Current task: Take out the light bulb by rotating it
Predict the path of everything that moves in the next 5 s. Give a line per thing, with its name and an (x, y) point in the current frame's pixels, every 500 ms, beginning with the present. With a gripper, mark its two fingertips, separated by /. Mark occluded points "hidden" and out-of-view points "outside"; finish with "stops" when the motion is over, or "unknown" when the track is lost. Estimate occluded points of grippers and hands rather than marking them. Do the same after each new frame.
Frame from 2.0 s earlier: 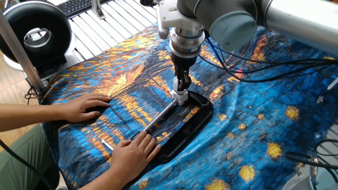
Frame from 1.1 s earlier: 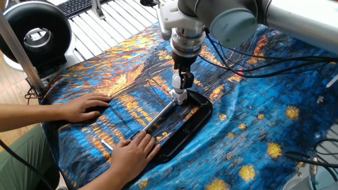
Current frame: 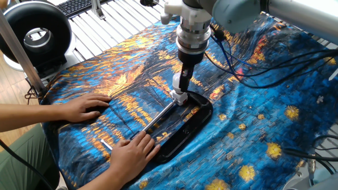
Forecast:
gripper: (184, 91)/(189, 75) (180, 91)/(189, 79) (176, 91)/(187, 81) (177, 91)/(187, 83) (179, 91)/(186, 84) (181, 88)/(186, 83) (179, 88)/(183, 82) (180, 87)/(182, 80) (181, 85)/(181, 78) (180, 84)/(179, 77) (180, 83)/(178, 76)

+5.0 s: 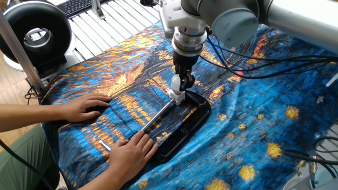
white light bulb: (178, 84) (178, 83) (178, 82) (180, 84) (182, 86) stops
gripper: (180, 84)/(177, 75) (182, 87)/(177, 73) (184, 89)/(178, 72) (188, 91)/(185, 74) (187, 93)/(190, 78) (182, 93)/(190, 81) (180, 93)/(189, 83) (179, 92)/(188, 84) (182, 90)/(187, 86) (184, 87)/(187, 83) (183, 86)/(185, 81)

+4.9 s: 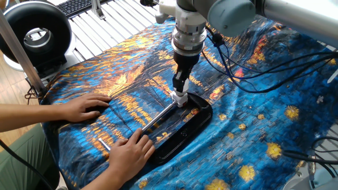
gripper: (183, 86)/(185, 82) (185, 84)/(185, 80) (184, 81)/(183, 76) (182, 90)/(176, 70) (187, 89)/(179, 69) (189, 91)/(189, 73) (185, 92)/(192, 77) (180, 92)/(191, 80) (177, 92)/(189, 82) (179, 91)/(190, 83) (181, 90)/(189, 84)

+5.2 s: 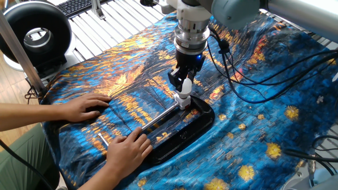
gripper: (182, 89)/(188, 85) (183, 88)/(187, 84) (185, 86)/(187, 82) (188, 82)/(188, 79) (184, 88)/(183, 71) (186, 91)/(180, 70) (188, 92)/(183, 71) (186, 96)/(189, 79) (182, 95)/(190, 81) (179, 94)/(188, 84) (180, 93)/(188, 86)

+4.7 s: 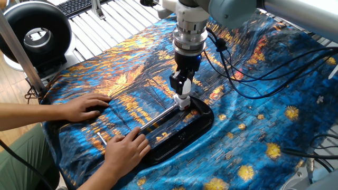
white light bulb: (184, 88) (184, 88) (183, 88) (182, 87) (182, 87) (181, 87) (179, 85) (178, 83) (179, 84) (183, 87) (185, 88)
gripper: (179, 93)/(188, 85) (181, 93)/(188, 87) (183, 90)/(186, 88) (182, 89)/(184, 87) (183, 87)/(183, 86) (184, 84)/(184, 82) (181, 84)/(179, 75) (188, 85)/(180, 67) (194, 89)/(192, 72) (189, 93)/(195, 78) (185, 93)/(193, 82)

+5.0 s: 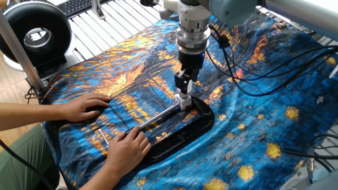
gripper: (185, 93)/(193, 82) (181, 93)/(191, 84) (181, 92)/(189, 85) (184, 89)/(188, 86) (184, 87)/(187, 83) (186, 87)/(188, 83) (187, 84)/(187, 79) (184, 89)/(180, 74) (190, 88)/(182, 71) (193, 89)/(191, 74) (188, 92)/(194, 79)

